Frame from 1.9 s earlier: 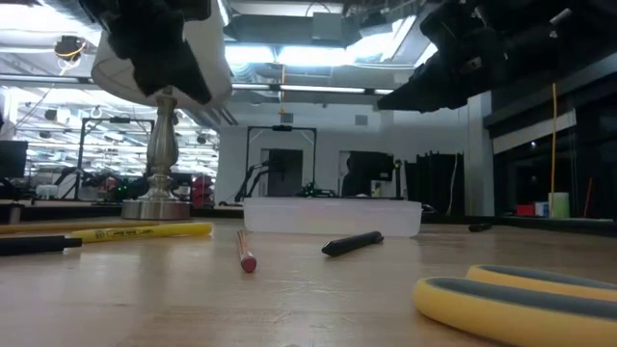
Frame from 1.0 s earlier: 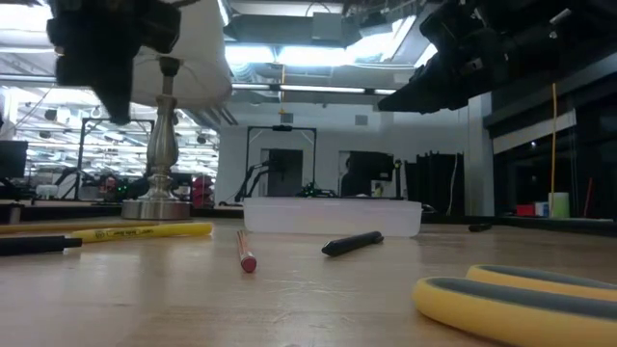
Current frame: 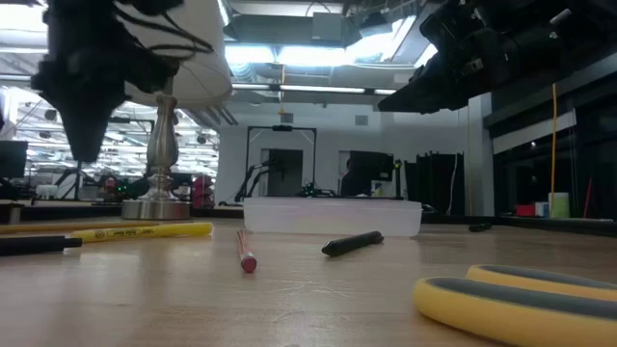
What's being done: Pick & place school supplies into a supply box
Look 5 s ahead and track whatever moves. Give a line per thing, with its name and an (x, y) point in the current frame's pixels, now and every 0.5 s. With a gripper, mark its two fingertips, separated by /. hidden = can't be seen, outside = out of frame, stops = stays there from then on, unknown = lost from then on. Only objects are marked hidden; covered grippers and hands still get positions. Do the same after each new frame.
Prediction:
yellow wooden pencil: (77, 227) (77, 227) (77, 227) (77, 227) (77, 227) (77, 227) (85, 218) (127, 178) (168, 139) (204, 104) (218, 99)
robot's left gripper: (85, 160)/(94, 162) (87, 200)/(92, 204) (81, 228)/(88, 232) (81, 230)/(87, 233) (84, 232)/(89, 234) (87, 233)/(89, 234) (104, 215)/(104, 215) (148, 165)/(148, 165) (210, 104)/(210, 104) (215, 98)/(215, 97) (232, 88)/(232, 87)

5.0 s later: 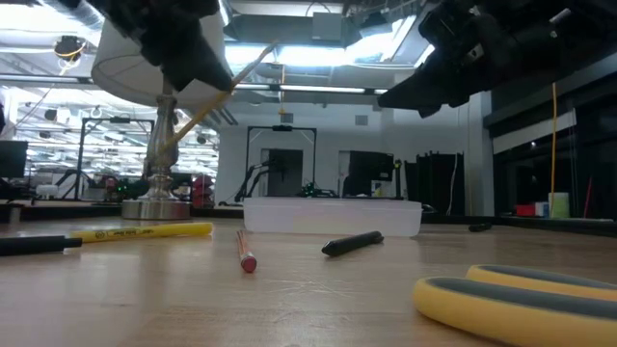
yellow wooden pencil: (218, 99) (274, 113) (316, 139) (315, 182) (329, 179) (337, 177) (334, 194) (332, 211) (332, 220) stops
robot's left gripper: (232, 88)/(232, 87) (302, 84)/(302, 84) (319, 136)/(319, 136) (316, 180)/(316, 180) (330, 175)/(330, 175) (341, 173)/(341, 173) (336, 202)/(336, 202) (335, 202)/(335, 202) (333, 201)/(335, 202) (327, 120)/(327, 118) (278, 87)/(277, 86)
robot's right gripper: (378, 100)/(377, 101) (374, 101)/(373, 102) (381, 111)/(380, 112) (390, 93)/(389, 94) (388, 93)/(388, 94) (387, 93)/(387, 94) (387, 93)/(386, 93) (387, 93)/(386, 93) (387, 93)/(386, 93) (387, 94)/(387, 94) (395, 105)/(394, 106)

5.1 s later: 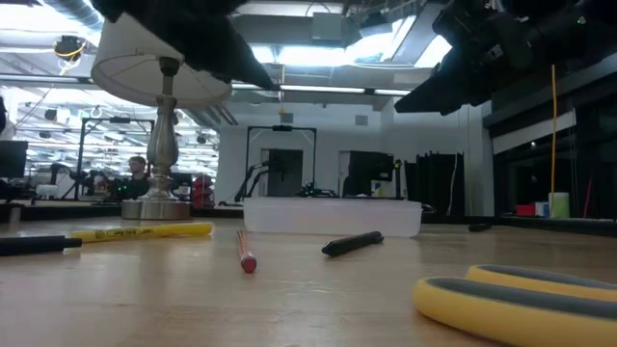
robot's left gripper: (269, 83)/(267, 82) (237, 56)/(236, 55) (225, 68)/(225, 68) (228, 73)/(228, 72) stops
robot's right gripper: (395, 106)/(395, 107) (390, 109)/(390, 110) (379, 102)/(380, 103) (378, 78)/(379, 79) (373, 74)/(373, 75) (358, 68)/(357, 68) (344, 54)/(342, 54) (354, 124)/(351, 123) (363, 180)/(351, 176) (370, 218)/(349, 208) (363, 232)/(344, 224)

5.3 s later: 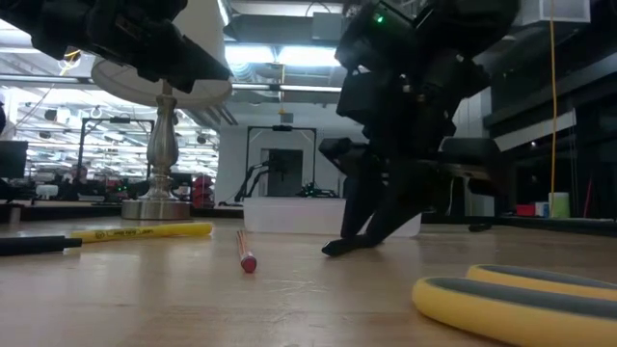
black pen: (353, 243) (358, 228) (363, 214) (366, 190) (367, 125) (367, 61) (360, 78) (350, 106) (340, 140) (340, 176) (341, 202)
robot's left gripper: (228, 74)/(228, 74) (228, 74)/(228, 73) (228, 74)/(228, 74) (228, 74)/(228, 73) (228, 74)/(228, 73) (229, 72)/(228, 72) (229, 72)/(228, 72) (228, 72)/(228, 72) (231, 63)/(231, 62) stops
robot's right gripper: (366, 253)/(346, 245) (374, 259)/(362, 255) (377, 255)/(371, 254) (376, 188)/(371, 189) (370, 97)/(366, 99) (364, 59)/(362, 62) (360, 77)/(359, 79) (345, 117)/(345, 117) (333, 126)/(332, 126) (339, 184)/(338, 185) (337, 202)/(335, 202)

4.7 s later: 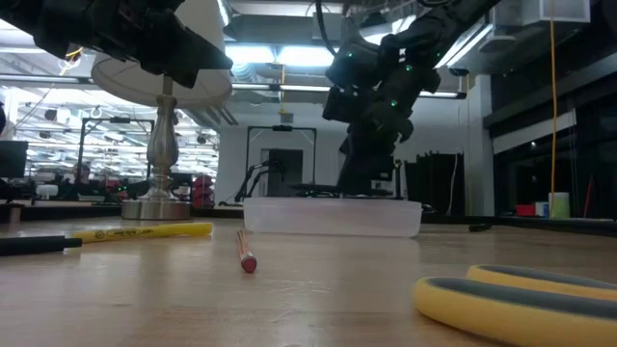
black pen: (340, 190) (341, 210) (341, 222) stops
robot's right gripper: (339, 188)/(338, 188) (338, 211)/(337, 212) (338, 218)/(337, 219) (344, 184)/(342, 188) (354, 122)/(353, 123) (393, 75)/(393, 75) (432, 61)/(432, 61) (474, 19)/(474, 20) (542, 85)/(542, 87) (471, 63)/(483, 89) (456, 90)/(481, 127)

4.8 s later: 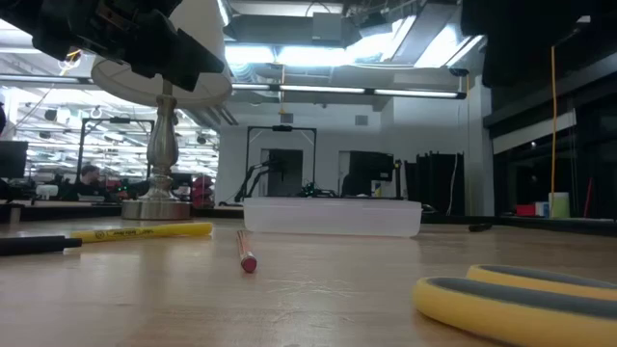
yellow-handled scissors: (550, 307) (550, 307) (550, 307) (550, 307) (550, 307) (550, 307) (544, 289) (536, 260) (516, 221) (481, 170) (453, 128)
robot's left gripper: (222, 66)/(221, 65) (222, 66)/(221, 65) (222, 66)/(221, 65) (222, 66)/(221, 65) (222, 66)/(221, 65) (222, 66)/(221, 65) (222, 66)/(221, 65) (222, 66)/(221, 65) (221, 66)/(221, 66) (218, 74)/(218, 74) (216, 80)/(215, 80)
robot's right gripper: (462, 51)/(485, 93) (500, 220)/(516, 226) (509, 271)/(520, 263) (469, 263)/(486, 255) (487, 277)/(502, 267) outside/(509, 319) (503, 341)/(510, 325) (477, 313)/(483, 302) (393, 166)/(399, 169) (360, 42)/(363, 49) (389, 136)/(391, 135)

